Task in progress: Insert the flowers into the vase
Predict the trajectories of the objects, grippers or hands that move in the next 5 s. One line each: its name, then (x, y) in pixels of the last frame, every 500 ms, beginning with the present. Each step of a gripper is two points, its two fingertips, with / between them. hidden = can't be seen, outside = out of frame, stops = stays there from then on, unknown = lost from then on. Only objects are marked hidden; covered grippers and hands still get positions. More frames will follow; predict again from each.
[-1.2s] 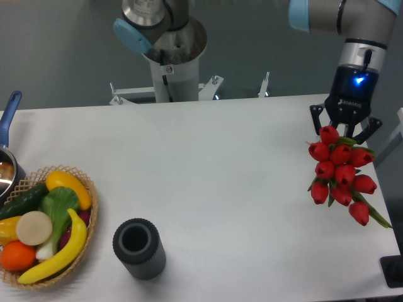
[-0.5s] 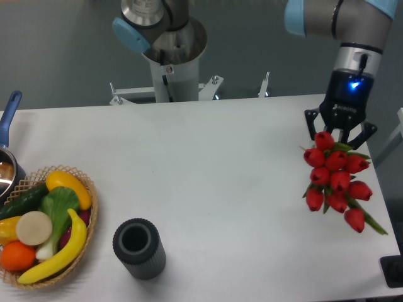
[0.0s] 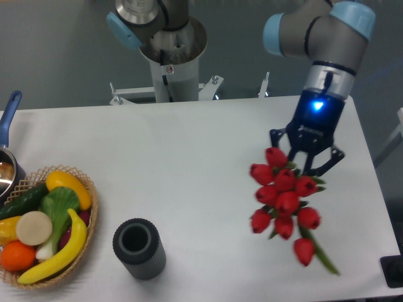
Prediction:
red tulip bouquet: (286, 202) (234, 188) (205, 147) (166, 149) (139, 166) (122, 184) (112, 199) (110, 210) (115, 221) (119, 230) (124, 237)
gripper: (299, 191)/(283, 186) (250, 196)/(235, 187) (214, 163)/(201, 151) (175, 172)/(165, 158) (153, 184)/(143, 170) (134, 201)/(126, 186) (128, 216)/(120, 200) (122, 224)/(115, 208) (123, 230)/(116, 214) (128, 240)/(121, 225) (132, 246)/(125, 231)

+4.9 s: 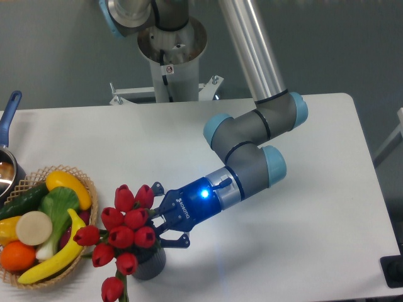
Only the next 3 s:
red tulip bouquet: (123, 237) (127, 237) (130, 236) (132, 239) (128, 242) stops
gripper: (132, 245)/(125, 231) (137, 243)/(130, 230) (140, 244)/(131, 227) (149, 247)/(135, 219) (164, 241)/(142, 204) (194, 226)/(166, 194) (258, 199)/(222, 180)

